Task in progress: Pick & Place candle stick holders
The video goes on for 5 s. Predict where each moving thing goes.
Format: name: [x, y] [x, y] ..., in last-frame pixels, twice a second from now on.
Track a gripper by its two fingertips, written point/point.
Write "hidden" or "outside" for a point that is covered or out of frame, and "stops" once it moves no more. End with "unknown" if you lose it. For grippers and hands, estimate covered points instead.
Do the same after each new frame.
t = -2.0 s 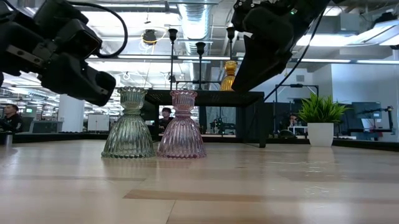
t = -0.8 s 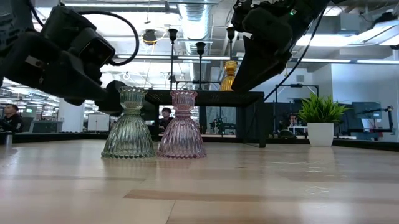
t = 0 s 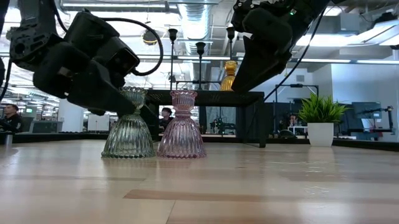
green glass candlestick holder: [130, 123] [132, 121] [130, 109] [125, 80] [147, 75] [169, 70] [188, 67] [193, 70] [199, 73] [200, 75] [197, 75]
robot's left gripper: [155, 117]/[129, 107] [155, 117]/[134, 108] [151, 107]/[140, 100] [144, 72]/[135, 63] [163, 46]/[159, 38] [187, 52]/[187, 46] [195, 61]/[196, 56] [200, 63]/[202, 58] [200, 67]/[203, 63] [206, 74]/[209, 69] [202, 75]/[206, 72]
robot's right gripper: [235, 90]/[240, 93] [235, 90]/[240, 93] [235, 91]/[240, 93] [237, 92]/[241, 94] [241, 95]/[246, 97] [254, 104]/[256, 102] [250, 84]/[251, 83] [258, 53]/[258, 55] [280, 43]/[278, 51] [284, 47]/[282, 55] [284, 47]/[282, 55]

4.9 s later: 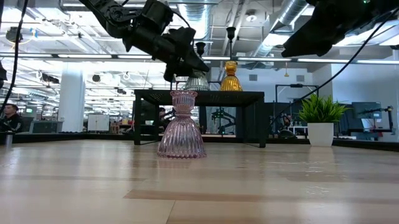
robot's left gripper: [203, 75]/[206, 71] [204, 74]/[207, 70] [209, 79]/[213, 74] [208, 76]/[212, 71] [205, 81]/[211, 75] [206, 77]/[213, 69] [205, 72]/[212, 62] [192, 57]/[197, 46] [179, 66]/[181, 58] [155, 53]/[154, 52] [128, 66]/[127, 65]
robot's right gripper: [284, 47]/[282, 55] [284, 47]/[282, 55] [284, 47]/[282, 55] [284, 50]/[282, 57] [283, 50]/[282, 57] [283, 50]/[282, 57] [283, 50]/[282, 57] [284, 50]/[282, 57] [284, 50]/[282, 57] [283, 49]/[282, 57] [277, 53]/[276, 61]

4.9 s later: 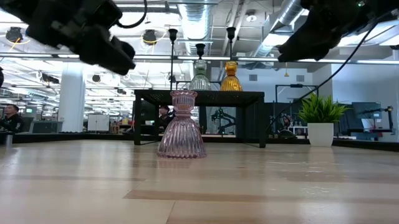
pink glass candlestick holder: [182, 124] [182, 124] [182, 124] [182, 124] [182, 124] [182, 124] [182, 124] [184, 124] [183, 123] [175, 109] [163, 78]
robot's left gripper: [131, 62]/[131, 62] [129, 88]/[128, 88] [151, 93]/[143, 92] [162, 99]/[146, 95] [181, 103]/[165, 99] [198, 101]/[186, 97] [198, 102]/[186, 97] [196, 101]/[188, 97] [195, 102]/[189, 98] [194, 100]/[188, 96] [175, 57]/[170, 50]
robot's right gripper: [280, 51]/[279, 59] [271, 55]/[271, 62] stops

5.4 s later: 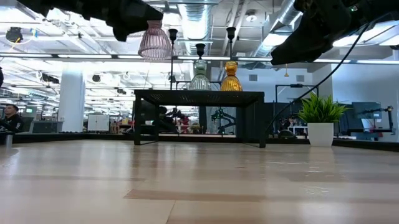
pink glass candlestick holder: [155, 35] [159, 55] [162, 62] [164, 69] [167, 75] stops
robot's left gripper: [159, 23]/[159, 16] [160, 46]/[165, 42] [166, 61]/[172, 57] [168, 68]/[173, 66] [168, 68]/[173, 65] [167, 68]/[174, 64] [169, 61]/[177, 54] [173, 47]/[179, 40] [166, 12]/[166, 9] [140, 11]/[140, 11] [123, 16]/[123, 15]
robot's right gripper: [272, 56]/[271, 63] [272, 56]/[271, 63] [272, 57]/[271, 62] [272, 57]/[271, 62] [272, 57]/[271, 62] [272, 57]/[271, 62] [272, 57]/[271, 62] [272, 57]/[271, 62] [272, 56]/[271, 62] [288, 22]/[280, 37] [293, 6]/[284, 23]

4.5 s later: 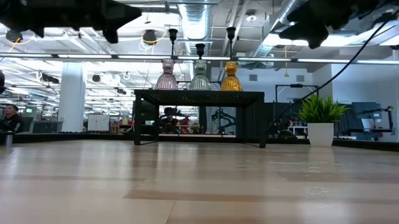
robot's left gripper: [140, 11]/[140, 11] [123, 16]/[123, 15] [125, 18]/[124, 18] [127, 22]/[127, 21] [113, 16]/[112, 16] [106, 20]/[106, 20] [106, 21]/[106, 21] [105, 28]/[105, 27] [103, 43]/[103, 43] [108, 70]/[108, 70] [108, 78]/[108, 78]
robot's right gripper: [288, 22]/[280, 37] [293, 6]/[284, 23] [293, 4]/[284, 24] [292, 7]/[283, 23] outside/[293, 4] outside outside outside/[332, 11] [359, 16]/[330, 34] [359, 28]/[330, 43] [359, 29]/[330, 43]

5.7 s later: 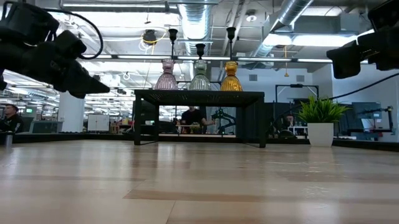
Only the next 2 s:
robot's left gripper: [107, 92]/[107, 92] [104, 107]/[104, 107] [102, 115]/[102, 115] stops

